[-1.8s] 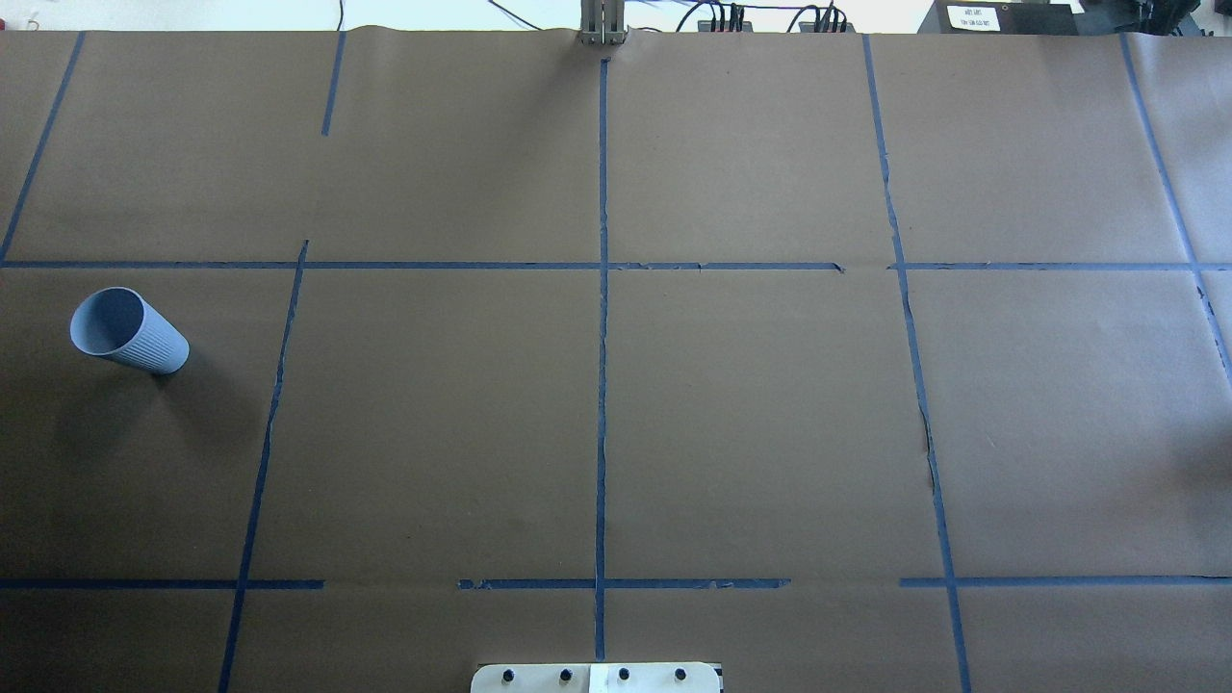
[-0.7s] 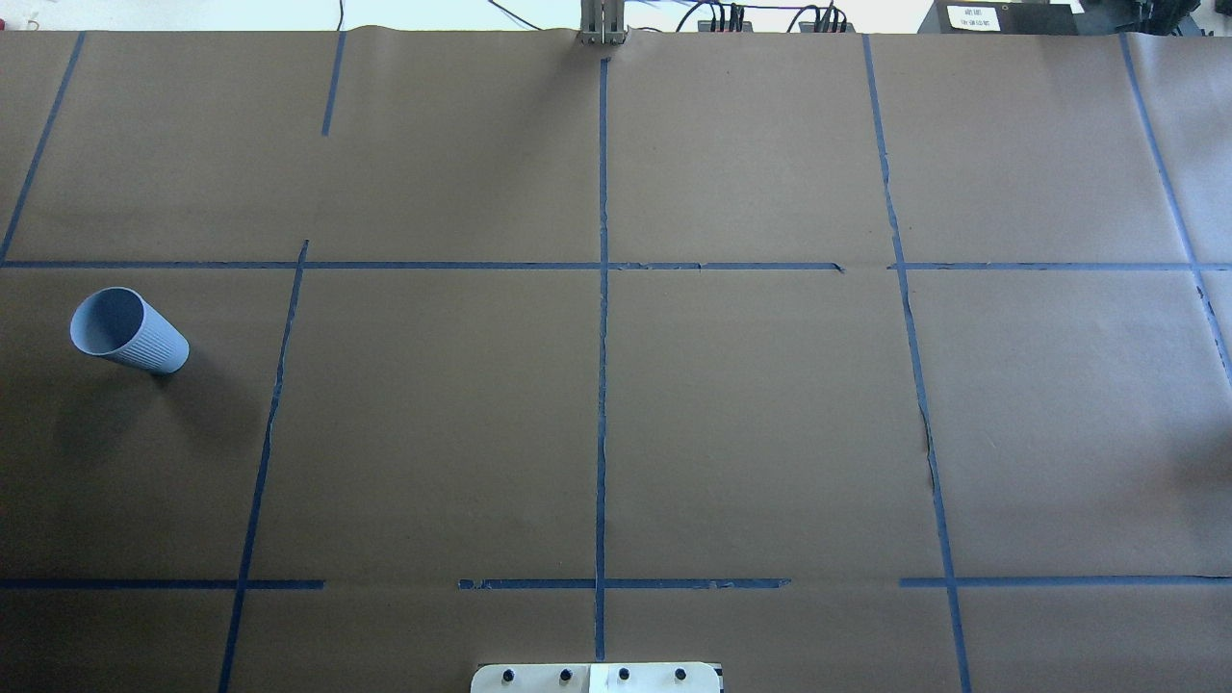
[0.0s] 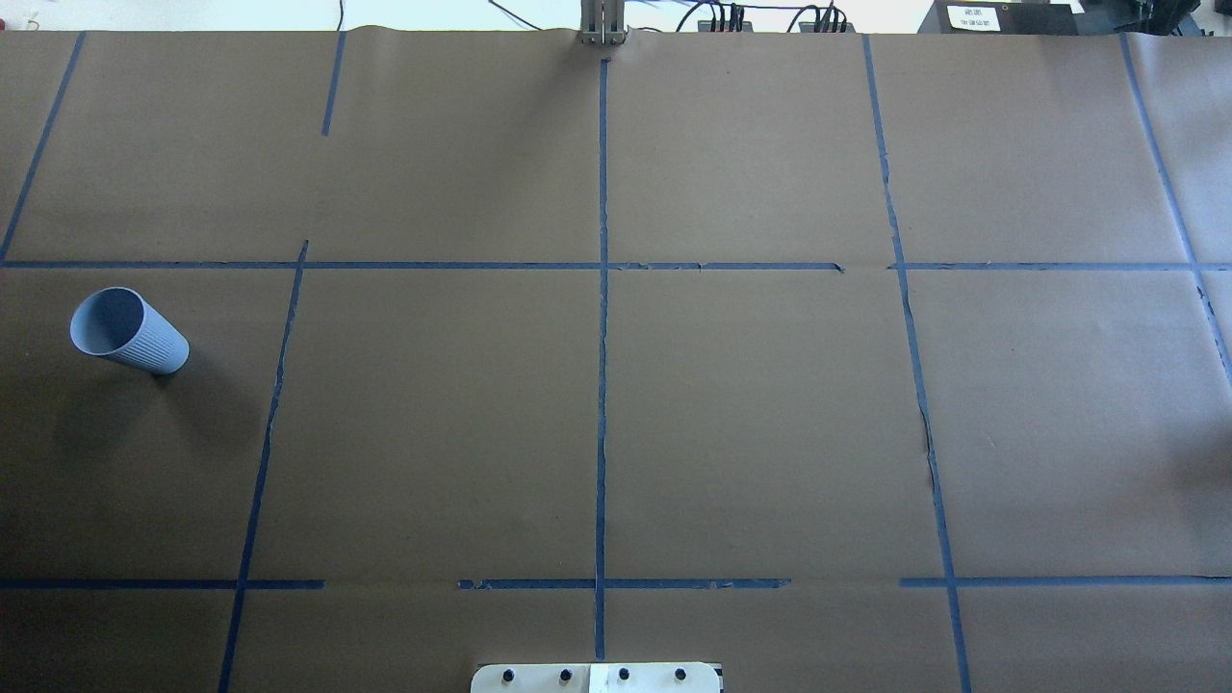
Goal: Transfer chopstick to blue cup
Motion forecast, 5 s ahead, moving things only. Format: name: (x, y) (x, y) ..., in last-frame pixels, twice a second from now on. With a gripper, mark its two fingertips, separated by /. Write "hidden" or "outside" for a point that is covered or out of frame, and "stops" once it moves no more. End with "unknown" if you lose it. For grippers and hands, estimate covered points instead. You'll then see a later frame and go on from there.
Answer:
blue ribbed cup: (131, 333) (131, 333) (131, 333) (131, 333) (131, 333) (188, 304) (257, 268) (362, 250) (540, 268) (597, 285) (594, 301)
robot's left gripper: outside outside (4, 295)/(75, 289) (57, 315)/(124, 312) (88, 328)/(139, 326) (122, 332)/(125, 332) (159, 289)/(162, 289) (349, 257)/(353, 256) (555, 272)/(558, 271) (582, 303)/(586, 302) (573, 310)/(577, 309)

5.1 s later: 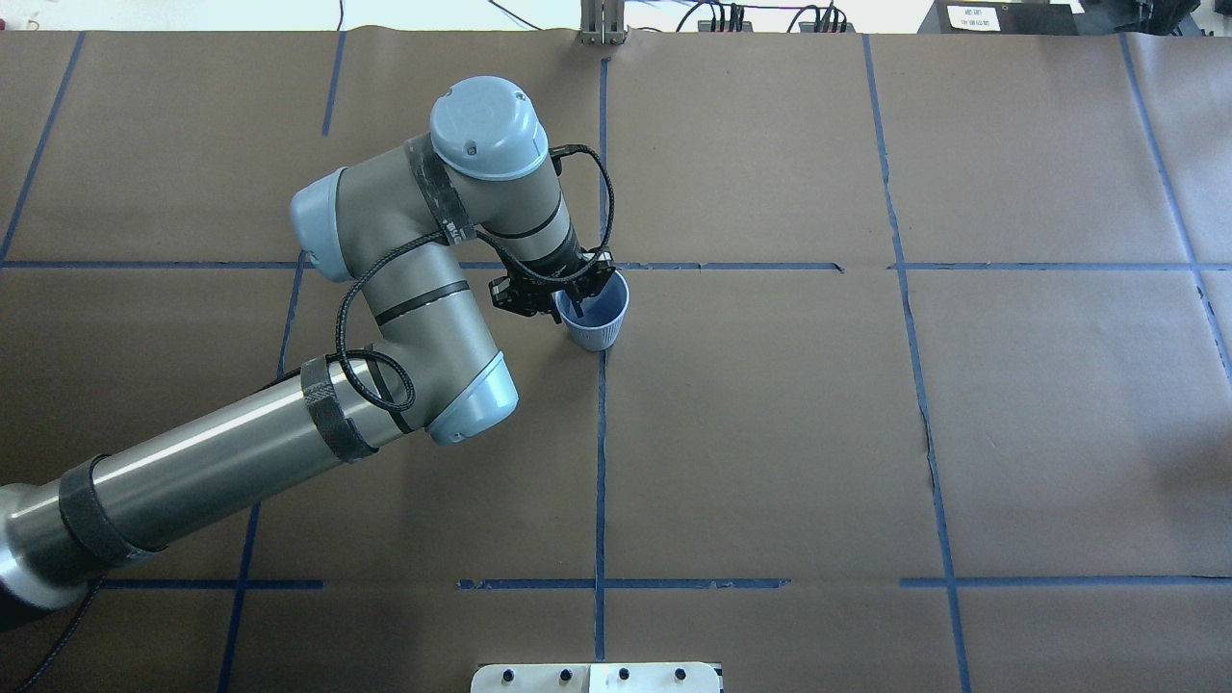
robot's left gripper: (567, 313)/(579, 309) (539, 314)/(600, 295) (470, 280)/(546, 252) (370, 226)/(449, 196) (348, 216)/(426, 184) stops

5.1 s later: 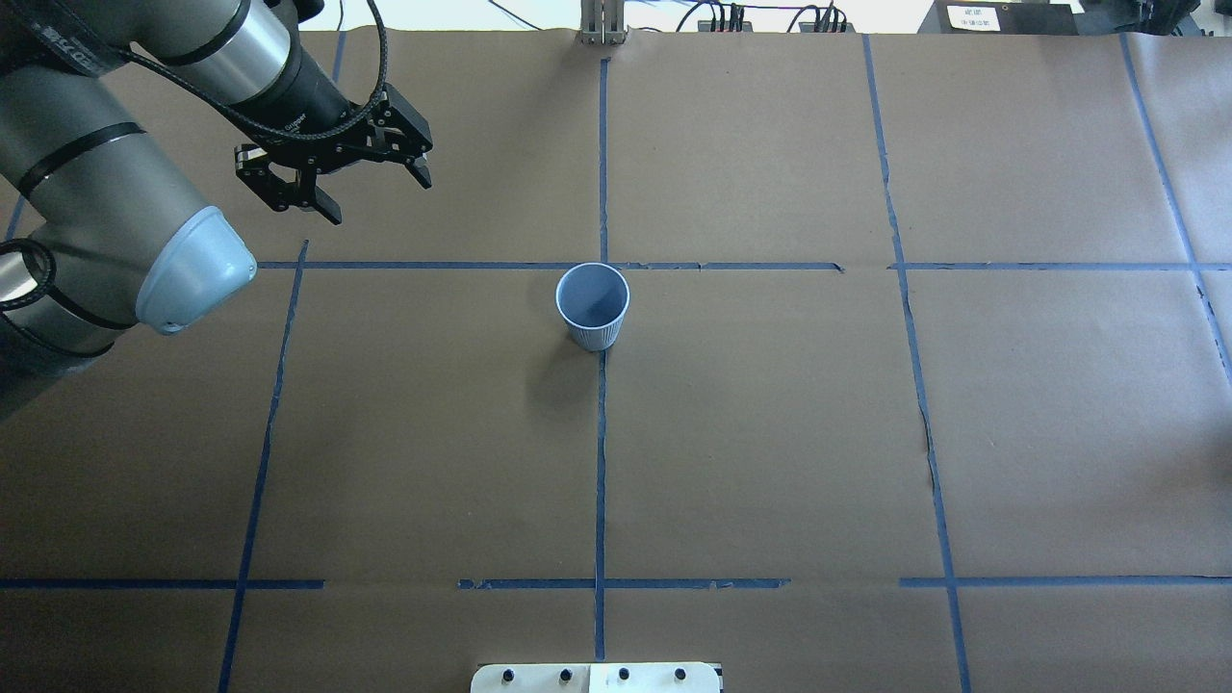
pink chopstick: hidden hidden hidden (1001, 123) (796, 158) (697, 173) (598, 212) (584, 241) (581, 253) stops
robot's left gripper: (348, 215)/(426, 183) (318, 213)/(396, 183) (179, 194)/(256, 183) (13, 163)/(90, 174) outside/(23, 168) outside outside outside outside outside outside
robot's right gripper: outside outside outside (994, 34)/(1004, 36) (765, 85)/(774, 85) (643, 109)/(652, 109) (586, 149)/(594, 148) (564, 188)/(574, 187) (525, 191)/(605, 189) (664, 185)/(762, 176) (954, 190)/(1052, 168)

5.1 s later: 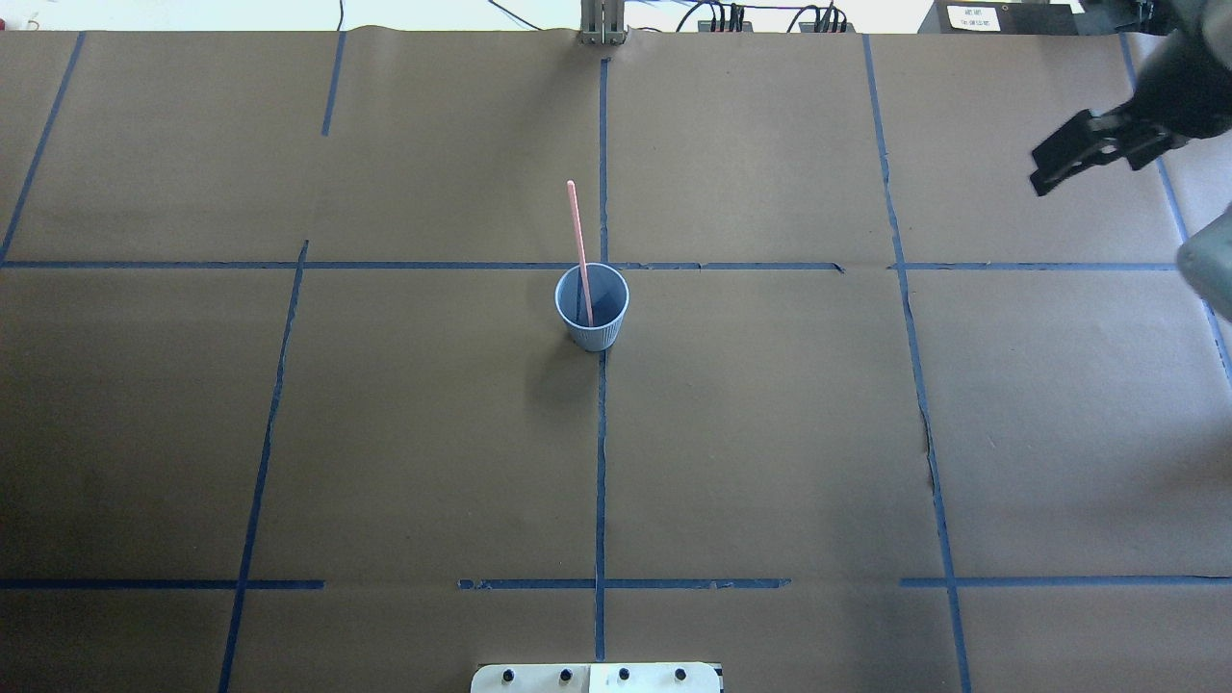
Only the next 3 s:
robot's right gripper: (1044, 189)/(1138, 164) outside outside outside outside outside outside

